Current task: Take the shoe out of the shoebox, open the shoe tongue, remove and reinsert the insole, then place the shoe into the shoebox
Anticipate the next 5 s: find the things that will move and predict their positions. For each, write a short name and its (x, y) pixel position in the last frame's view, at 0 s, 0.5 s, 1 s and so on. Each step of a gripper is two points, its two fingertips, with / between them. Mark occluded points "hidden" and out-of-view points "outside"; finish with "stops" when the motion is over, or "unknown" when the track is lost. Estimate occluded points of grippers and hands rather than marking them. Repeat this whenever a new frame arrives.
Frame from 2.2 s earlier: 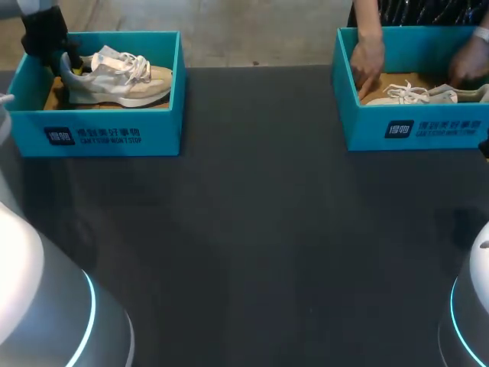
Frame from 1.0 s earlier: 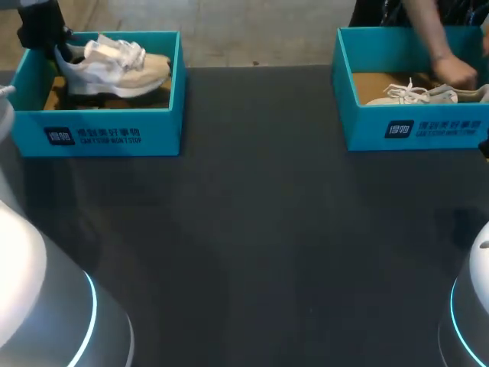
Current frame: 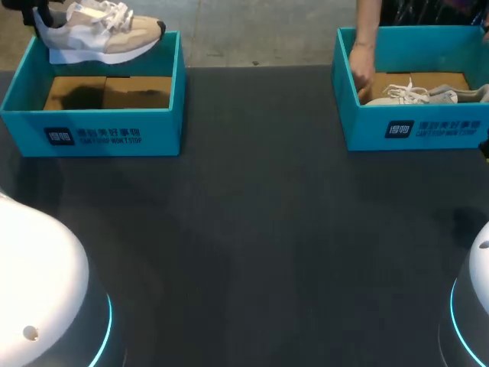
beige and white sneaker: (98, 34) (98, 35) (99, 36) (107, 44) (117, 55) (130, 71) (156, 107) (182, 143) (203, 171) (215, 187) (219, 196)
robot's left gripper: (44, 35)/(38, 34) (40, 33)/(34, 33) (40, 34)/(33, 34) (44, 41)/(37, 41) (48, 50)/(40, 50) (66, 75)/(58, 75) (85, 100)/(77, 100) (108, 138)/(100, 138) (123, 181)/(115, 181) (134, 191)/(125, 191) (136, 195)/(128, 194)

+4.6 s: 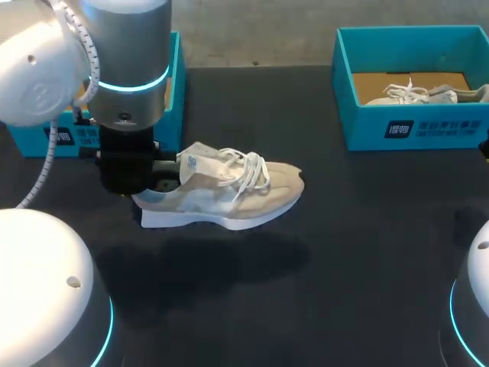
beige and white sneaker: (217, 190) (219, 197) (225, 206) (228, 212) (229, 219) (229, 222) stops
robot's left gripper: (134, 191)/(126, 191) (140, 198)/(132, 198) (150, 204)/(142, 204) (156, 217)/(149, 217) (160, 224)/(153, 224) (162, 226)/(155, 226) (184, 214)/(146, 215) (177, 197)/(135, 205) (166, 184)/(125, 201) (164, 185)/(123, 203) (167, 185)/(127, 205)

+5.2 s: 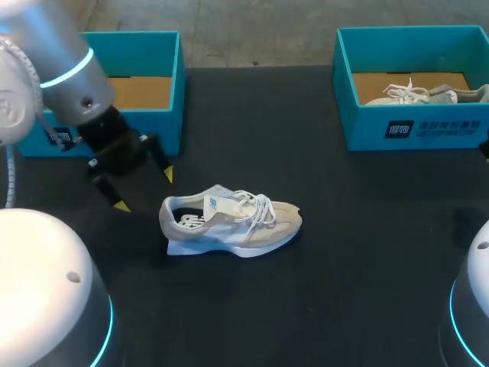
robot's left gripper: (167, 181)/(130, 207) (146, 172)/(120, 206) (132, 166)/(116, 203) (131, 166)/(117, 203) (131, 165)/(117, 203) (129, 173)/(118, 210) (139, 194)/(133, 227) (160, 197)/(156, 229) (175, 199)/(171, 230) (175, 212)/(173, 243) (183, 216)/(181, 246)

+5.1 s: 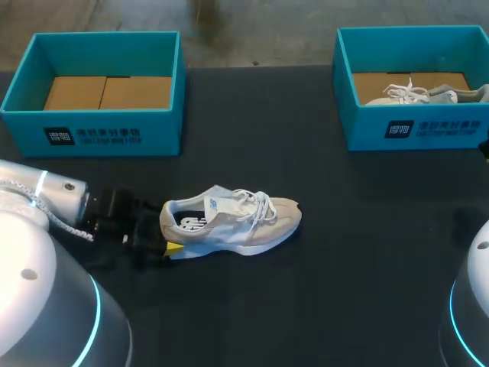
robot's right gripper: (487, 157)/outside (487, 157)/outside (487, 157)/outside (487, 157)/outside (487, 157)/outside (487, 157)/outside (443, 161)/(487, 149) (380, 163)/(426, 154) (332, 170)/(377, 160) (327, 172)/(371, 161) (308, 170)/(353, 161)

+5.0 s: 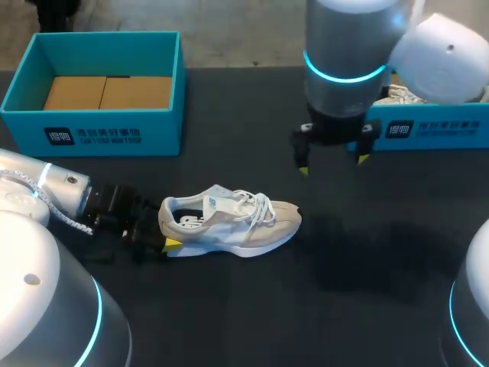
robot's right gripper: (308, 170)/(353, 161) (270, 173)/(316, 165) (235, 189)/(279, 182) (212, 201)/(255, 192) (201, 205)/(241, 195) (198, 211)/(236, 201) (202, 220)/(239, 210) (218, 219)/(241, 212) (228, 210)/(236, 207) (243, 205)/(244, 205) (273, 204)/(274, 204)

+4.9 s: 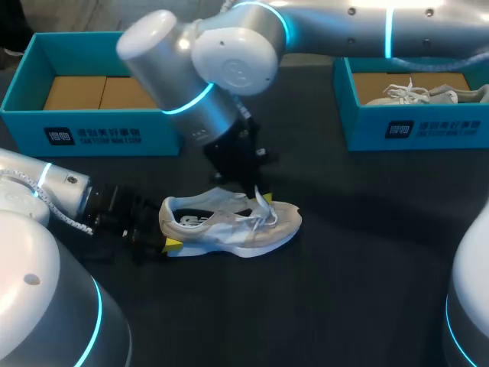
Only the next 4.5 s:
robot's right gripper: (267, 204)/(268, 203) (284, 211)/(287, 210) (282, 225)/(309, 221) (279, 219)/(317, 212) (266, 196)/(306, 182) (251, 169)/(266, 157) (225, 163)/(225, 163) (220, 173)/(220, 173) (222, 175)/(222, 175) (208, 191)/(208, 191)

